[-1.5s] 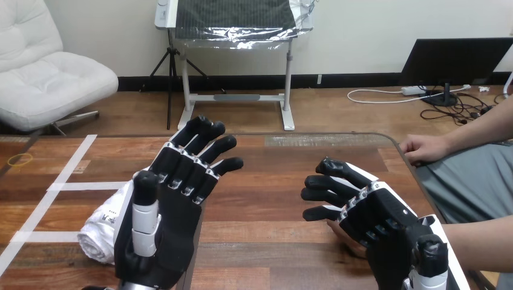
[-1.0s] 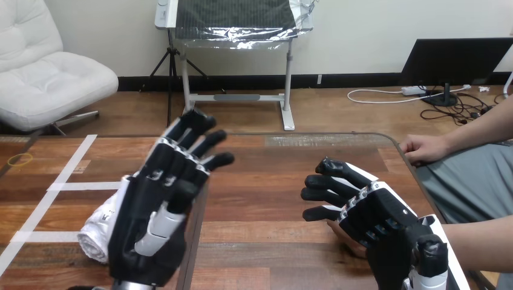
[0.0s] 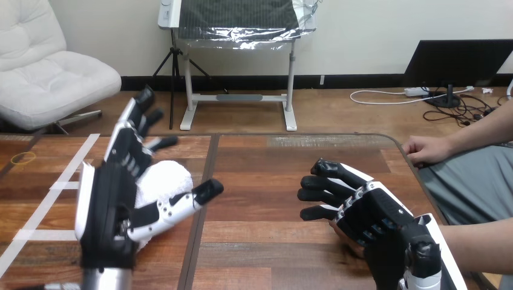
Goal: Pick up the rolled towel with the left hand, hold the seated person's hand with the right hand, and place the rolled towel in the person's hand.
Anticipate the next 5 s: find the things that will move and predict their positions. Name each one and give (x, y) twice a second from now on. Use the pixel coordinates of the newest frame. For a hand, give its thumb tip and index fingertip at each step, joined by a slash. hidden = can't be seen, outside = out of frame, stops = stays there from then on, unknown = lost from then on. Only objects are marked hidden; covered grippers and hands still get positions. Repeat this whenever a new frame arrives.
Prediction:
left robot hand: (219, 186)/(150, 92) (211, 175)/(142, 83) (203, 164)/(134, 73) (198, 161)/(131, 74) (199, 171)/(135, 90) (199, 181)/(140, 106) (201, 190)/(147, 121) (199, 197)/(152, 133) (192, 200)/(147, 139) (192, 204)/(143, 139) (191, 210)/(140, 143)

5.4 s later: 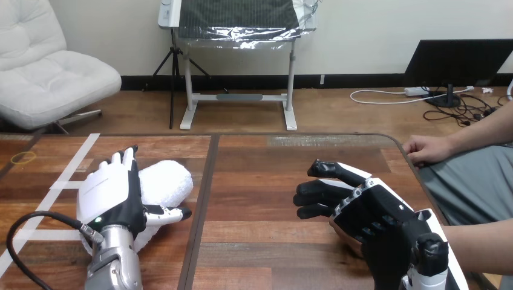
rolled white towel: (137, 212) (137, 212) (138, 211) (139, 208) (141, 205) (140, 203) (140, 202) (143, 202) (154, 202) (169, 207) (184, 213)
left robot hand: (190, 213)/(136, 147) (191, 213)/(142, 153) (193, 212)/(145, 154) (191, 213)/(147, 155) (185, 216)/(147, 158) (177, 220)/(145, 163) (174, 219)/(144, 166) (176, 214)/(146, 166) (187, 211)/(155, 169) (201, 213)/(166, 174) (214, 217)/(178, 179)
right robot hand: (433, 241)/(309, 170) (434, 242)/(310, 171) (437, 242)/(311, 173) (442, 242)/(313, 173) (446, 241)/(315, 173) (450, 242)/(316, 173) (455, 243)/(319, 171) (458, 242)/(323, 168) (441, 228)/(341, 149) (407, 223)/(355, 142) (374, 237)/(365, 146)
human hand on the left: (341, 195)/(344, 215) (341, 195)/(344, 215) (341, 195)/(344, 215) (341, 195)/(344, 215) (341, 195)/(344, 215) (341, 195)/(344, 215) (341, 195)/(344, 214) (341, 195)/(344, 212) (341, 195)/(345, 207) stops

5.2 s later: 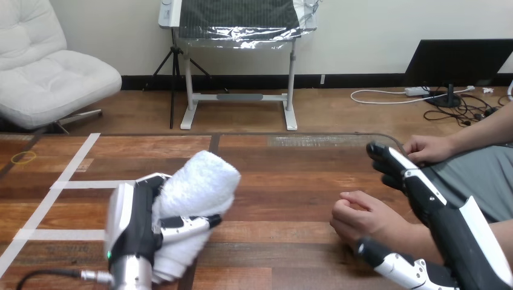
rolled white towel: (190, 216) (204, 218) (211, 203) (208, 166) (197, 128) (191, 114) (190, 111) (186, 111) (181, 110) (179, 110) (173, 109)
left robot hand: (220, 219)/(184, 181) (237, 218)/(192, 183) (244, 204)/(194, 168) (243, 173)/(184, 133) (236, 141)/(166, 95) (232, 129)/(157, 82) (232, 127)/(155, 79) (228, 126)/(151, 79) (224, 125)/(146, 78) (222, 125)/(144, 78) (216, 124)/(139, 78)
right robot hand: (361, 245)/(369, 147) (362, 259)/(380, 156) (376, 267)/(391, 163) (395, 266)/(403, 163) (416, 258)/(415, 160) (427, 259)/(419, 164) (425, 272)/(410, 189) (422, 279)/(404, 201) (419, 283)/(399, 210) (419, 285)/(400, 213) (421, 285)/(403, 214)

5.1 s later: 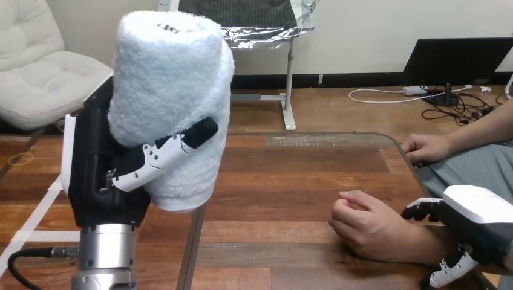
rolled white towel: (172, 109) (166, 109) (167, 112) (165, 113) (159, 112) (150, 111) (150, 111) (151, 110) (155, 110) (159, 109) (168, 113)
left robot hand: (215, 124)/(138, 79) (209, 122)/(132, 81) (209, 123)/(134, 83) (207, 122)/(133, 84) (201, 119)/(127, 84) (192, 118)/(117, 85) (192, 118)/(117, 85) (193, 117)/(119, 85) (195, 115)/(126, 86) (197, 113)/(132, 86) (202, 114)/(143, 91)
right robot hand: (422, 285)/(403, 215) (424, 280)/(406, 213) (426, 275)/(409, 213) (427, 273)/(412, 218) (427, 273)/(415, 220) (427, 273)/(416, 221) (427, 273)/(417, 222) (427, 271)/(420, 221) (428, 266)/(423, 217) (429, 261)/(427, 214) (427, 248)/(427, 200)
human hand on the left: (339, 194)/(344, 203) (340, 193)/(344, 203) (338, 193)/(343, 203) (337, 194)/(342, 203) (336, 194)/(341, 204) (336, 195)/(341, 205) (336, 195)/(341, 205) (337, 195)/(340, 205) (339, 195)/(339, 206) (340, 195)/(338, 206) (339, 177)/(325, 191)

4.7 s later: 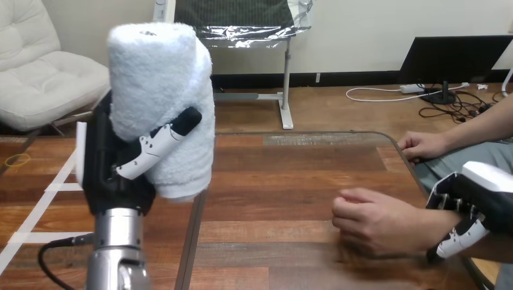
rolled white towel: (162, 111) (172, 115) (177, 120) (187, 124) (197, 128) (208, 132) (222, 137) (239, 139) (245, 139) (250, 139) (254, 139)
left robot hand: (199, 113)/(136, 88) (204, 115)/(147, 94) (207, 117)/(155, 99) (214, 119)/(166, 103) (222, 121)/(178, 107) (232, 124)/(190, 113) (244, 128)/(206, 119) (260, 128)/(224, 122) (266, 129)/(229, 122) (271, 130)/(234, 122) (275, 130)/(237, 122)
right robot hand: (428, 257)/(427, 211) (426, 241)/(427, 192) (422, 225)/(422, 173) (417, 218)/(418, 165) (412, 212)/(414, 160) (408, 210)/(409, 158) (401, 208)/(401, 157) (387, 206)/(388, 157) (372, 204)/(372, 156) (356, 202)/(355, 155) (347, 200)/(345, 153)
human hand on the left: (340, 192)/(335, 204) (338, 167)/(319, 183) (339, 144)/(309, 161) (336, 136)/(305, 158) (333, 130)/(302, 157) (330, 128)/(299, 156) (323, 129)/(291, 157) (310, 133)/(276, 160) (297, 140)/(260, 165) (284, 146)/(243, 169) (277, 150)/(234, 172)

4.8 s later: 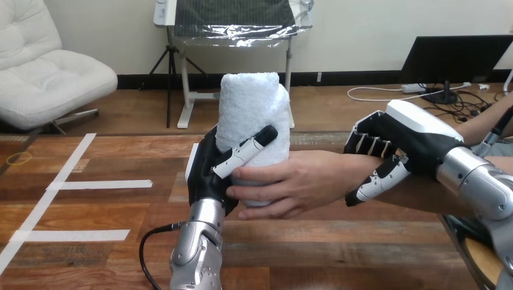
rolled white towel: (253, 139) (254, 139) (255, 139) (257, 137) (259, 135) (262, 133) (274, 115) (288, 99) (294, 98) (297, 105) (301, 114)
left robot hand: (275, 131)/(237, 123) (275, 130)/(238, 122) (276, 129)/(238, 121) (278, 128)/(239, 119) (280, 126)/(243, 117) (282, 124)/(246, 115) (289, 103)/(256, 95) (272, 72)/(263, 72) (253, 66)/(266, 61) (227, 81)/(249, 66) (197, 101)/(221, 80)
right robot hand: (347, 200)/(345, 154) (346, 199)/(344, 153) (345, 198)/(342, 152) (345, 197)/(341, 151) (344, 199)/(341, 151) (344, 201)/(340, 151) (333, 195)/(333, 141) (335, 178)/(332, 132) (347, 164)/(336, 123) (361, 160)/(345, 115) (374, 161)/(354, 110)
human hand on the left: (277, 150)/(233, 172) (277, 149)/(235, 172) (278, 148)/(238, 172) (279, 147)/(240, 170) (282, 146)/(243, 167) (285, 145)/(247, 165) (296, 135)/(258, 150) (305, 127)/(264, 140) (310, 130)/(268, 141) (314, 137)/(271, 149) (318, 146)/(274, 158)

